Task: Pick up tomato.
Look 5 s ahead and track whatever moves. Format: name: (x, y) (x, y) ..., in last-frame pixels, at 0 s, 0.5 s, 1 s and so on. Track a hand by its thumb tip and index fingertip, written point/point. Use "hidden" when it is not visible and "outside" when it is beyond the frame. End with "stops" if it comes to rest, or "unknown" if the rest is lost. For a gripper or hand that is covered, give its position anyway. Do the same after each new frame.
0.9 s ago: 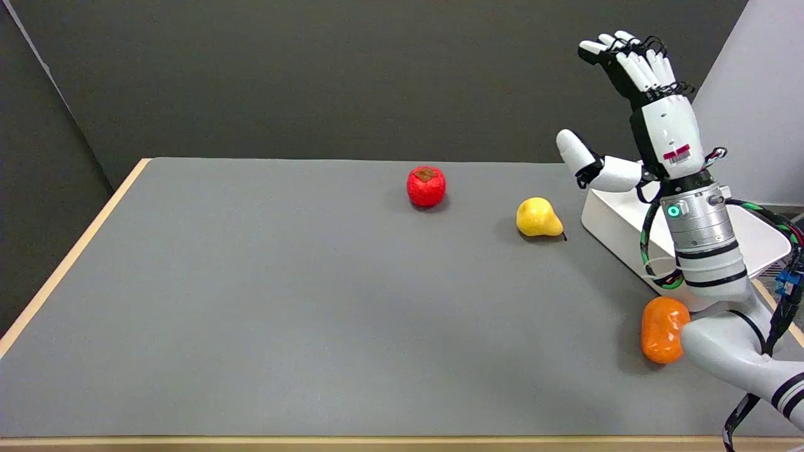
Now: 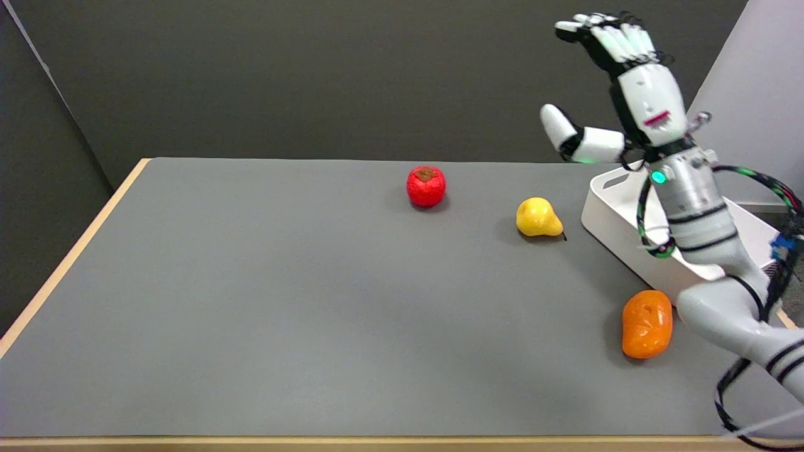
white five-fingered robot hand: (546, 109)/(558, 28) (474, 109)/(474, 43) (451, 130)/(448, 75) (427, 152)/(423, 106) (412, 171)/(407, 132) (408, 187)/(404, 147) (404, 203)/(402, 162) (409, 216)/(399, 169) (408, 207)/(392, 159) (405, 195)/(387, 145) (408, 196)/(391, 148)

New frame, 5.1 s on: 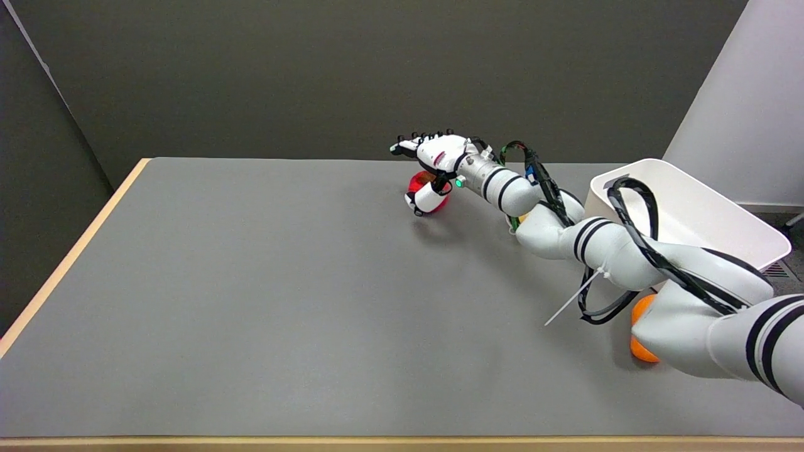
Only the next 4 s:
red tomato: (428, 192) (428, 191) (428, 191) (428, 191) (428, 191) (428, 194) (431, 203) (425, 186) (465, 123)
white five-fingered robot hand: (408, 197)/(392, 149) (411, 201)/(395, 156) (414, 205)/(398, 164) (416, 206)/(400, 170) (418, 207)/(401, 177) (418, 209)/(408, 186) (415, 219)/(415, 187) (407, 203)/(411, 171) (441, 143)/(449, 106)

